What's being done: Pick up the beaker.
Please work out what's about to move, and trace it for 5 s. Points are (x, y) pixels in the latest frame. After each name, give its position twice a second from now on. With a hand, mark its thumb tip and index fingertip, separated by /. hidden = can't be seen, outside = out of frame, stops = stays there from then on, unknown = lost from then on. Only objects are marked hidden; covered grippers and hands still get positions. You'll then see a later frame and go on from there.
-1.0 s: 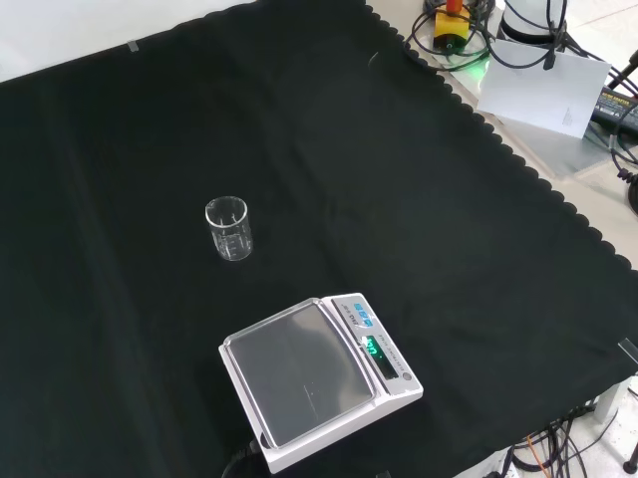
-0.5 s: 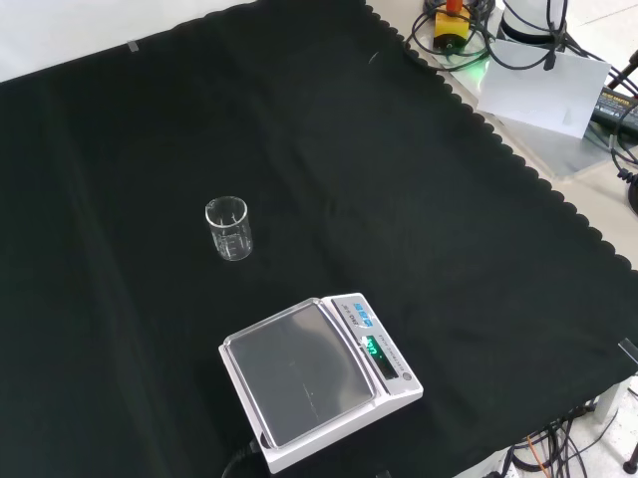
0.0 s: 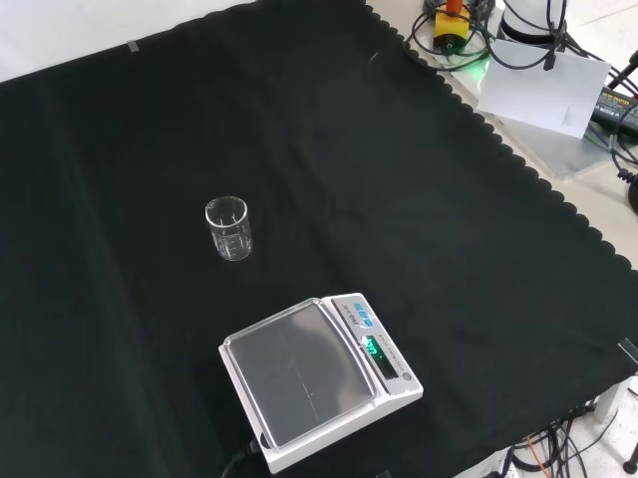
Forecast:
white five-fingered robot hand: outside outside (334, 114)/(231, 96) (324, 145)/(220, 130) (304, 171)/(201, 161) (282, 194)/(181, 190) (263, 216)/(165, 217) (261, 228)/(166, 231) (259, 234)/(169, 238) (258, 235)/(187, 237) (256, 236)/(200, 235)

